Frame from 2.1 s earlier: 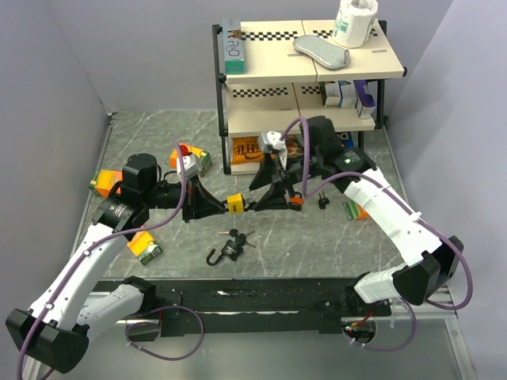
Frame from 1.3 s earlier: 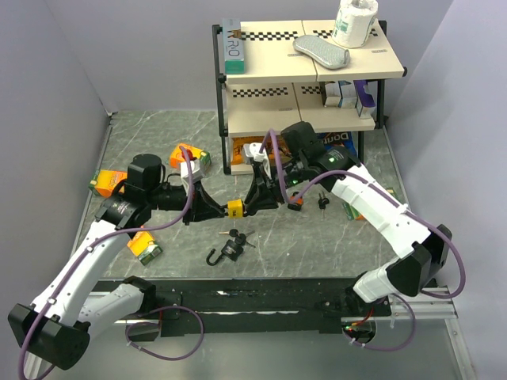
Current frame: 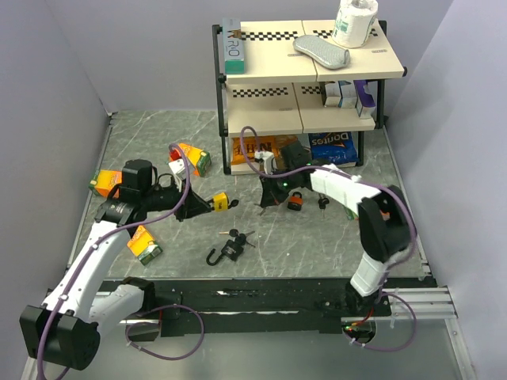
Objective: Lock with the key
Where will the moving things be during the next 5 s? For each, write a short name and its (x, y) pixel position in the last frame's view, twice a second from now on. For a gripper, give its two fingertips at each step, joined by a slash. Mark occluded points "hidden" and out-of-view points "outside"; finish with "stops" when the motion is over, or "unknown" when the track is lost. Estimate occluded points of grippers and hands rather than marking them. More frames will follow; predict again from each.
yellow padlock: (219, 203) (216, 203) (219, 208) (225, 214) (235, 224) (237, 225) (240, 226) (241, 221) (238, 206) (236, 198) (232, 196)
robot's left gripper: (210, 207)/(211, 208) (209, 209)/(209, 209) (209, 217)/(209, 217) (215, 215)/(215, 216) (225, 226)/(225, 226) (228, 226)/(228, 226) (232, 227)/(232, 228) (234, 226)/(234, 226) (231, 210)/(231, 211) (230, 202)/(230, 202) (224, 201)/(224, 201)
robot's right gripper: (262, 205)/(262, 205) (264, 204)/(265, 204) (256, 211)/(264, 203) (258, 216)/(257, 196) (254, 230)/(249, 211) (251, 228)/(248, 215) (252, 228)/(250, 222) (251, 224)/(251, 224) (244, 206)/(244, 206) (242, 195)/(242, 195) (253, 199)/(259, 178)

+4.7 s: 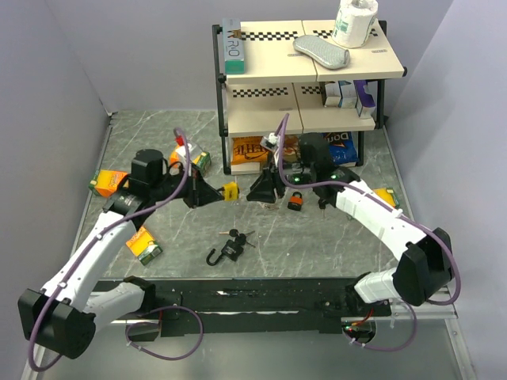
yellow padlock: (229, 192) (235, 200) (237, 203) (237, 205) hidden hidden (245, 206) (245, 206) (245, 206) hidden hidden
robot's left gripper: (222, 196)/(222, 196) (226, 203)/(226, 203) (230, 206)/(230, 206) (229, 205)/(230, 205) (216, 194)/(227, 198) (188, 179)/(205, 180) (183, 180)/(201, 183) (181, 182)/(200, 185) (181, 186)/(200, 189) (177, 182)/(195, 183) (172, 181)/(188, 180)
robot's right gripper: (247, 197)/(250, 189) (244, 209)/(247, 181) (237, 215)/(236, 187) (234, 215)/(233, 195) (236, 214)/(238, 199) (240, 212)/(249, 204) (240, 205)/(251, 201) (239, 206)/(254, 202) (230, 211)/(248, 199) (242, 239)/(232, 213) (245, 260)/(225, 241)

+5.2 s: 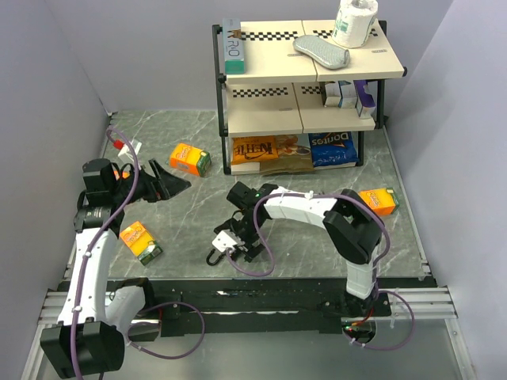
black padlock: (227, 253) (227, 253) (227, 253) (231, 225) (233, 211) (233, 210) (233, 211) (234, 212) (237, 205) (241, 193) (244, 192)
bunch of black-headed keys: hidden hidden hidden hidden hidden (259, 215) (259, 217) (258, 218) (257, 210) (262, 196) (268, 196)
robot's left gripper: (174, 184)/(189, 182) (175, 184)/(190, 182) (170, 185)/(186, 180) (165, 170)/(184, 176) (191, 186)/(199, 212) (212, 196)/(215, 216) (220, 201)/(222, 212) (222, 207)/(222, 211) (223, 211)/(223, 212) (226, 199)/(226, 199) (230, 197)/(230, 198)
robot's right gripper: (246, 260)/(226, 243) (243, 256)/(225, 242) (240, 256)/(227, 245) (242, 241)/(234, 225) (244, 222)/(240, 206) (244, 222)/(240, 206) (246, 225)/(242, 210) (246, 225)/(242, 210) (250, 219)/(245, 196) (265, 209)/(263, 177) (259, 207)/(254, 181)

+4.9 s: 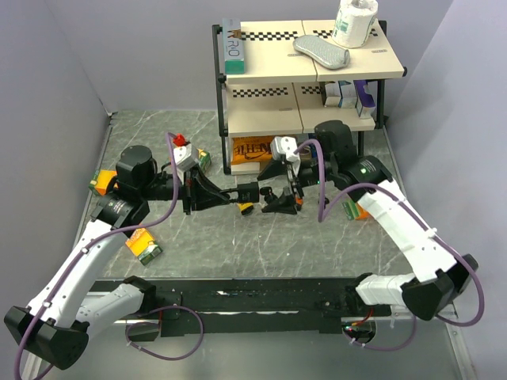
black padlock: (244, 193) (244, 190) (244, 188) (242, 188) (239, 187) (239, 187) (235, 199) (232, 206) (223, 201) (205, 192) (183, 184)
bunch of black-headed keys: (268, 196) hidden hidden hidden hidden hidden hidden (252, 212) (261, 206) (264, 203) (236, 213)
robot's left gripper: (229, 198)/(230, 199) (231, 193)/(231, 194) (231, 193)/(231, 194) (232, 195)/(232, 195) (234, 192)/(234, 192) (237, 191)/(237, 192) (226, 203)/(226, 204) (223, 209)/(223, 209) (219, 206)/(219, 207) (196, 193)/(196, 193) (169, 184)/(169, 184)
robot's right gripper: (262, 209)/(258, 179) (257, 203)/(253, 191) (254, 201)/(251, 192) (248, 206)/(244, 198) (245, 202)/(240, 195) (245, 202)/(240, 194) (248, 210)/(244, 194) (252, 205)/(250, 197) (251, 203)/(251, 203) (265, 197)/(265, 197) (224, 208)/(224, 208)

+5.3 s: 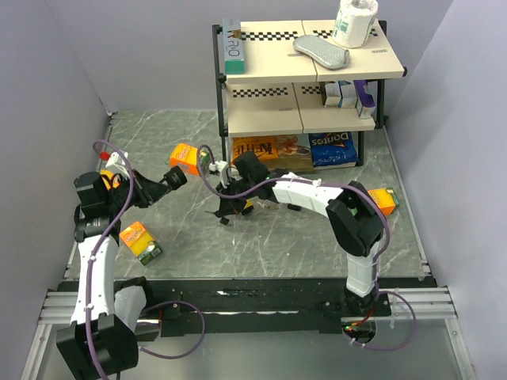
black padlock: (172, 180) (173, 181) (174, 186) (182, 198) (191, 206) (199, 211) (202, 181) (195, 174) (188, 177) stops
bunch of black-headed keys: (221, 218) (212, 216) (213, 205) (213, 204) hidden hidden (213, 204) stops
robot's left gripper: (169, 186)/(169, 186) (169, 187)/(170, 187) (171, 190)/(171, 190) (178, 212)/(178, 212) (190, 220)/(190, 221) (192, 213)/(192, 215) (173, 190)/(185, 191) (169, 179)/(177, 166) (178, 180)/(186, 167) (181, 178)/(189, 167) (182, 177)/(188, 169)
robot's right gripper: (219, 214)/(219, 214) (215, 211)/(215, 211) (208, 205)/(217, 196) (216, 202)/(217, 183) (212, 227)/(206, 206) (207, 216)/(206, 212) (208, 193)/(211, 188) (195, 181)/(200, 177) (188, 182)/(194, 178) stops

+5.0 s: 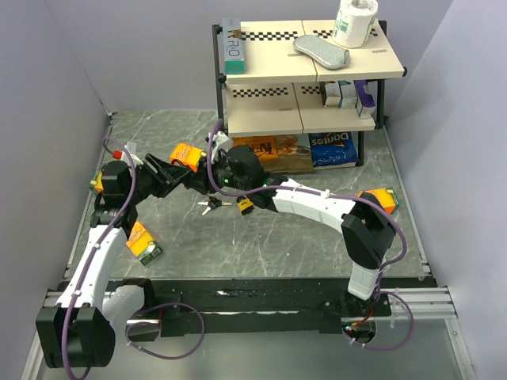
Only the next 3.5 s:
black padlock: (189, 178) (189, 179) (180, 193) (186, 203) stops
robot's left gripper: (182, 177)/(188, 169) (183, 179)/(189, 171) (174, 193)/(185, 185) (180, 202)/(193, 198) (183, 202)/(195, 200) (176, 202)/(199, 198) (162, 163)/(182, 158) (150, 151)/(174, 151)
robot's right gripper: (186, 183)/(192, 179) (186, 185)/(194, 180) (203, 184)/(219, 171) (230, 197)/(243, 182) (235, 195)/(249, 181) (235, 196)/(248, 182) (255, 179)/(270, 165) (309, 172)/(331, 164)

